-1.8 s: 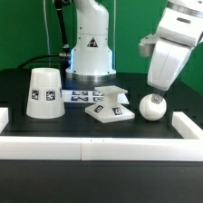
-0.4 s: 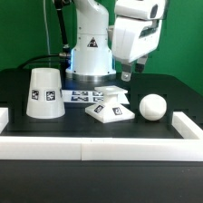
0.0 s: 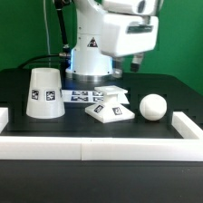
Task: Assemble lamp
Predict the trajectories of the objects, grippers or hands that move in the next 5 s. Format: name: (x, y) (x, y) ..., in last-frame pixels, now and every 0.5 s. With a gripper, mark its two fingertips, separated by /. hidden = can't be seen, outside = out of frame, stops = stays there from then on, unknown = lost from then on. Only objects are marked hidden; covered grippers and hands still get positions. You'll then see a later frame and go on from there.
white square lamp base: (110, 107) (110, 107) (110, 107) (110, 107) (110, 107) (110, 107) (111, 107) (111, 107) (111, 107) (111, 111) (111, 116)
gripper: (118, 76)/(132, 71) (101, 76)/(120, 73) (98, 83)/(123, 80) (96, 86)/(121, 83) (96, 92)/(121, 88) (97, 92)/(122, 89) (101, 90)/(125, 87) (100, 95)/(124, 91) (103, 95)/(121, 92) (103, 96)/(121, 92) (102, 104)/(123, 100)

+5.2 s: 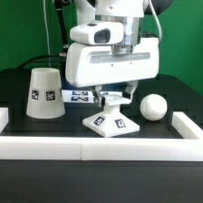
white square lamp base: (111, 118) (121, 119) (139, 127) (150, 129) (161, 132) (167, 133) stops
gripper: (102, 105)/(123, 101) (108, 105)/(135, 105) (129, 113)/(157, 112) (145, 118)/(174, 117) (156, 118)/(185, 117) (151, 119)/(189, 117) (153, 103)/(190, 103) (143, 88)/(177, 89) (142, 89)/(176, 90) (137, 90)/(169, 92) (133, 91)/(166, 93)

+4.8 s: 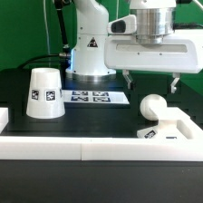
white light bulb: (153, 107) (153, 107) (153, 107) (153, 107) (153, 107) (153, 107) (153, 107) (152, 107) (146, 104) (142, 94) (142, 89)
gripper: (136, 90)/(168, 92) (129, 90)/(162, 93) (128, 89)/(160, 92) (136, 90)/(169, 94) (136, 96)/(169, 100) (140, 102)/(172, 106) (139, 105)/(170, 109) (137, 107)/(168, 111) (136, 107)/(161, 110) (128, 87)/(156, 90) (131, 93)/(160, 95)

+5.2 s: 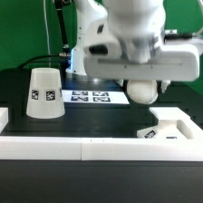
white light bulb: (142, 90) (146, 83) (150, 78) (155, 74) (159, 70) (157, 69) (156, 68) (161, 69) (170, 71) (175, 72) (176, 76)
gripper: (128, 90)/(157, 91) (129, 74)/(161, 74) (136, 73)/(167, 73) (141, 72)/(171, 71) (146, 59)/(176, 59) (148, 58)/(176, 60) (144, 59)/(169, 62) (152, 58)/(178, 60) (156, 61)/(181, 64) (165, 62)/(190, 64) (164, 66)/(189, 68)

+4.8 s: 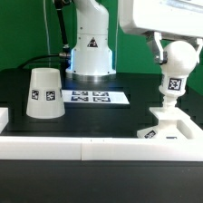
white light bulb: (177, 73) (174, 81) (174, 86) (174, 86) (172, 86) (170, 85) (170, 85) (171, 85) (171, 85) (173, 84) (175, 83)
gripper: (164, 63)/(189, 65) (162, 71)/(187, 73) (162, 76)/(187, 78) (163, 75)/(187, 78) (160, 75)/(189, 78) (155, 66)/(184, 69) (160, 72)/(189, 73) (158, 76)/(186, 74) (157, 78)/(185, 76) (160, 77)/(184, 76) (160, 75)/(193, 76)

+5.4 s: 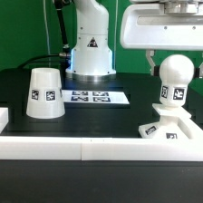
white light bulb: (175, 84) (174, 85) (172, 86) (171, 86) (172, 86) (174, 86) (175, 86) (172, 86) stops
gripper: (160, 75)/(194, 77) (161, 76)/(192, 77) (163, 77)/(186, 80) (162, 77)/(190, 80) (155, 78)/(195, 79) (156, 79)/(195, 78) (163, 81)/(191, 77) (165, 82)/(183, 77) (172, 82)/(176, 77) (174, 83)/(171, 77) (172, 82)/(171, 77)

